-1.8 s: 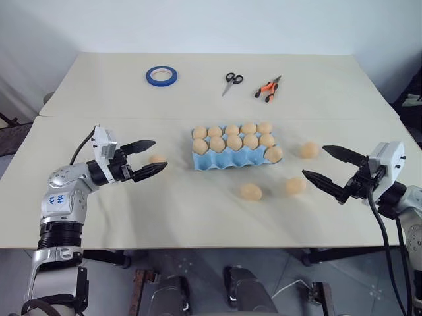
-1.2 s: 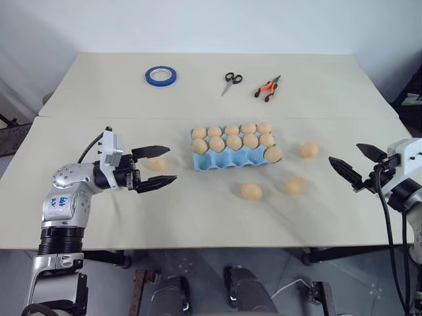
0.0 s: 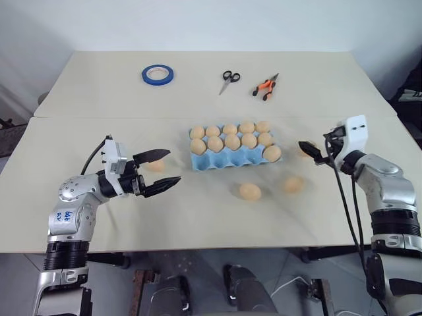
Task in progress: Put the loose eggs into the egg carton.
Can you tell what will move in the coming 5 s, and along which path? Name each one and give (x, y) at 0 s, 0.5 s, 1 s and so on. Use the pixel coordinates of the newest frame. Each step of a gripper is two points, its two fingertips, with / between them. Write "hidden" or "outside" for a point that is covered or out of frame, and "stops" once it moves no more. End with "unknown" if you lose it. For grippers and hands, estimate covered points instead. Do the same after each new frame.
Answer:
brown egg: (294, 184) (295, 184) (295, 183) (290, 177) (273, 164) (257, 152) (256, 151) (261, 153) (258, 152) stops
left gripper: (171, 151)/(181, 178) (170, 151)/(181, 176) (169, 150)/(181, 175) (168, 150)/(180, 174) (167, 150)/(180, 174) (166, 150)/(180, 174) (166, 147)/(180, 171) (167, 145)/(180, 170) stops
right gripper: (323, 135)/(299, 142) (315, 151)/(292, 159) (307, 170)/(285, 179) (297, 171)/(278, 181) (280, 156)/(260, 169) (263, 141)/(242, 156) (268, 132)/(246, 148) (303, 141)/(280, 159) (338, 165)/(315, 184) (338, 140)/(309, 147) (313, 143)/(295, 147)

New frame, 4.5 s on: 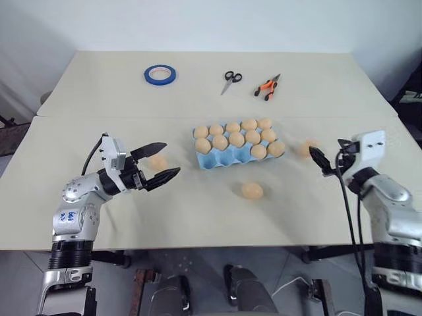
brown egg: (309, 149) (309, 148) (307, 129) (284, 121) (250, 140) (222, 157) (222, 157) (220, 157) (220, 147) (231, 151) (243, 155)
left gripper: (167, 144)/(181, 168) (167, 143)/(181, 167) (167, 142)/(181, 166) (165, 143)/(180, 167) (161, 145)/(175, 169) (157, 147)/(172, 171) (159, 143)/(175, 167) (156, 146)/(172, 169) stops
right gripper: (338, 140)/(309, 147) (313, 143)/(295, 147) (314, 127)/(296, 129) (294, 117)/(275, 123) (265, 133)/(247, 142) (249, 136)/(230, 156) (229, 140)/(210, 157) (224, 149)/(213, 158) (223, 138)/(214, 147) (246, 139)/(232, 154) (269, 139)/(250, 161)

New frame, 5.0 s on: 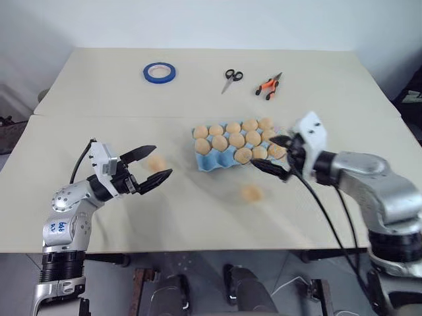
brown egg: (251, 193) (253, 193) (252, 192) (253, 191) (250, 178) (236, 147) (224, 156) stops
left gripper: (156, 147)/(173, 170) (149, 147)/(166, 170) (142, 147)/(159, 169) (146, 148)/(161, 171) (147, 149)/(162, 172) (147, 150)/(163, 172) (138, 152)/(157, 173) (121, 153)/(143, 170) (110, 153)/(134, 169) (131, 153)/(152, 167) (149, 152)/(167, 164)
right gripper: (269, 139)/(250, 161) (281, 162)/(265, 187) (284, 172)/(268, 198) (264, 180)/(253, 198) (257, 174)/(246, 184) (243, 142)/(230, 154) (234, 148)/(223, 164) (269, 151)/(257, 173) (296, 160)/(286, 189) (294, 158)/(285, 187) (292, 156)/(282, 185)

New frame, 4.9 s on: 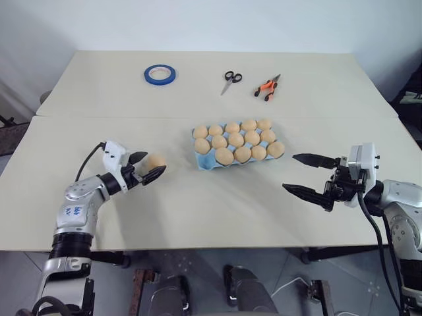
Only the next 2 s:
brown egg: (156, 163) (162, 153) (188, 140) (210, 159) (210, 159)
left gripper: (148, 153)/(166, 166) (159, 146)/(176, 156) (188, 131)/(203, 145) (208, 141)/(218, 162) (176, 140)/(186, 161)
right gripper: (292, 156)/(282, 185) (292, 157)/(280, 185) (292, 157)/(279, 184) (294, 164)/(279, 192) (300, 157)/(288, 187)

